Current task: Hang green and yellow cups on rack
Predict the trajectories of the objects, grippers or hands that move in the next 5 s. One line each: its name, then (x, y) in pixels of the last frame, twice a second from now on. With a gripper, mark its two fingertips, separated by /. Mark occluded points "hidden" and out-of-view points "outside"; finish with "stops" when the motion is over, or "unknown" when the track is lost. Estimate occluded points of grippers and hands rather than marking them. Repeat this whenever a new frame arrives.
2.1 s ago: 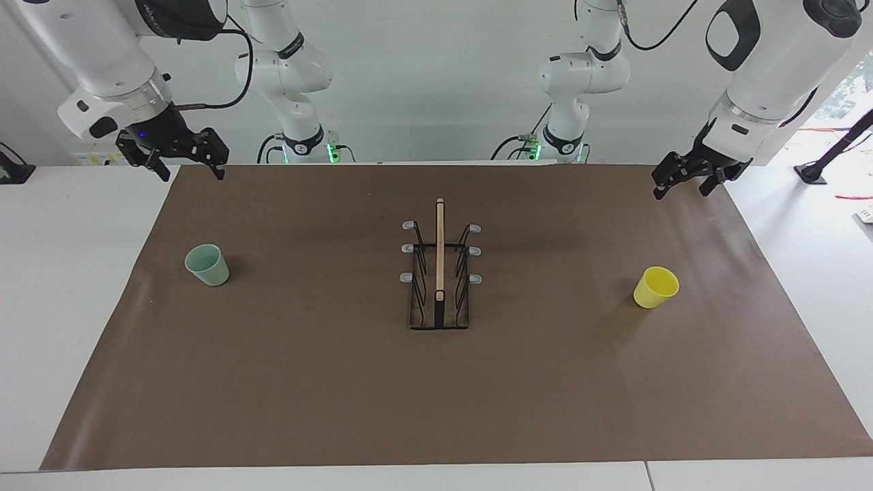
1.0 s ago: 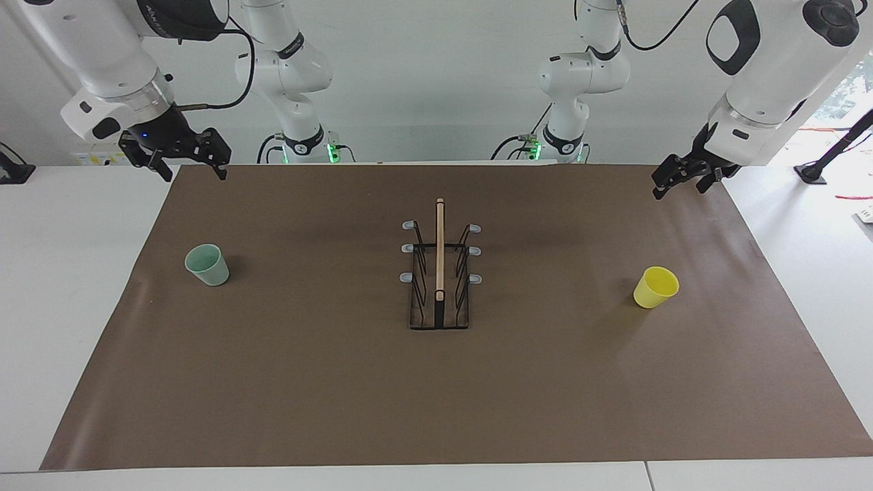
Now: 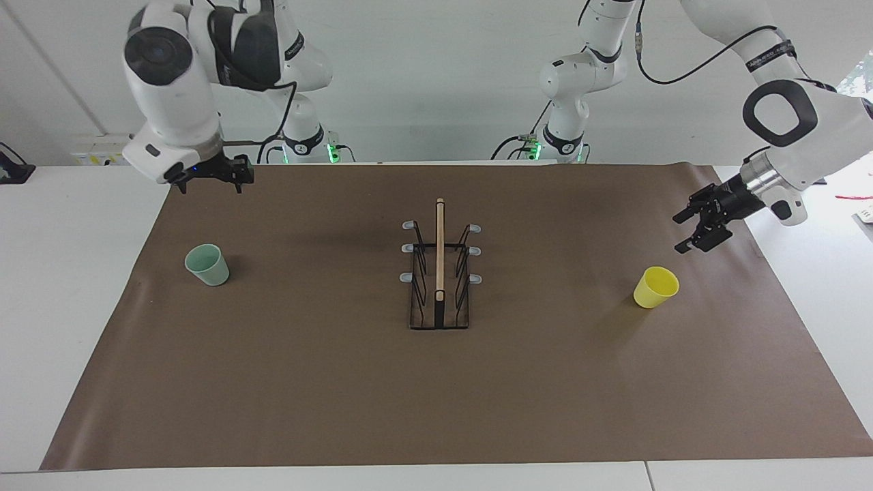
green cup: (207, 265) (207, 265) (207, 265) (207, 265) (207, 265) (207, 265) (207, 265) (206, 263) (202, 263) (190, 262) (165, 253)
yellow cup: (656, 286) (656, 286) (656, 286) (656, 286) (653, 288) (661, 292) (651, 277) (576, 259) (525, 238) (499, 221) (487, 221)
robot's left gripper: (683, 252)/(678, 224) (697, 284)/(677, 253) (696, 295)/(671, 266) (668, 307)/(643, 278) (662, 313)/(636, 285) (658, 317)/(641, 298) (664, 304)/(649, 285) (589, 287)/(588, 267) (539, 263)/(544, 244) (514, 240)/(521, 223) (502, 242)/(511, 225)
robot's right gripper: (186, 193)/(237, 193) (195, 230)/(236, 213) (232, 251)/(257, 225) (251, 281)/(259, 249) (242, 278)/(245, 245) (228, 284)/(229, 252) (213, 285)/(215, 254) (202, 285)/(205, 254) (196, 281)/(200, 259) (186, 280)/(193, 259) (143, 259)/(166, 242)

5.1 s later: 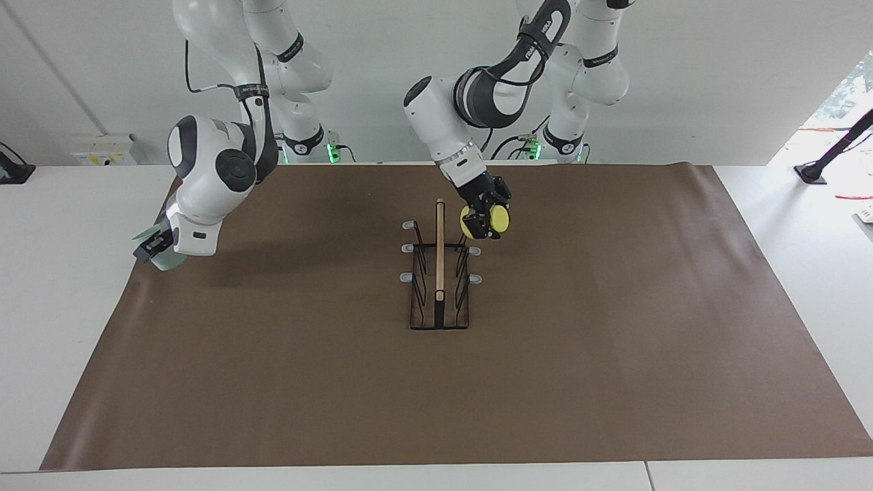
green cup: (161, 251) (166, 255) (174, 243) (220, 219) (287, 206) (351, 200) (392, 208) (412, 221) stops
yellow cup: (486, 221) (476, 223) (472, 237) stops
robot's left gripper: (500, 242)/(509, 225) (489, 242)/(499, 226) (477, 240)/(493, 215) (517, 243)/(538, 215) (589, 239)/(624, 219) (640, 230)/(678, 219) (663, 204)/(704, 196) (665, 198)/(707, 192) stops
robot's right gripper: (142, 258)/(166, 241) (148, 262)/(177, 247) (150, 258)/(179, 241) (211, 229)/(234, 207) (287, 221)/(301, 192) (371, 215)/(378, 183) (403, 220)/(409, 189) (425, 242)/(431, 214) stops

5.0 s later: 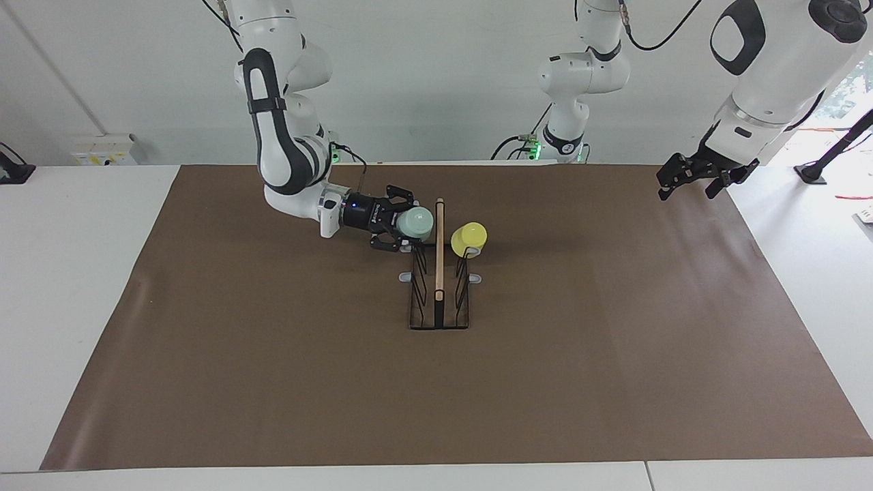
robot's right gripper: (422, 241)/(430, 214) (423, 237)/(431, 210) (420, 239)/(428, 212) (417, 240)/(425, 214) (416, 241)/(424, 216) (415, 244)/(423, 219) (418, 244)/(426, 219) (416, 245)/(426, 217) (395, 252)/(408, 217) (349, 250)/(360, 215) (283, 270)/(296, 233)

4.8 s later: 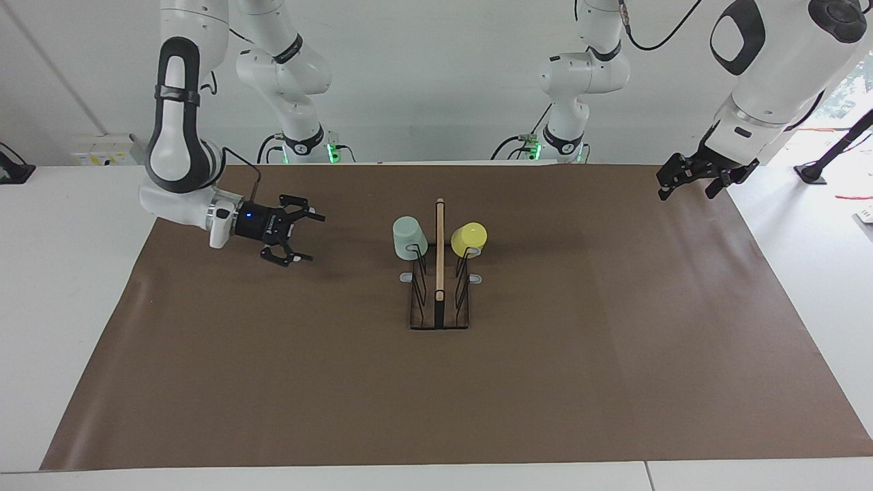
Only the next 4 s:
robot's right gripper: (315, 258)/(326, 221) (246, 281)/(265, 244) (201, 259)/(237, 230) (173, 204)/(221, 187) (184, 179)/(232, 171) (174, 183)/(223, 181) (176, 178)/(224, 177) (175, 173)/(223, 172) (169, 174)/(217, 176)

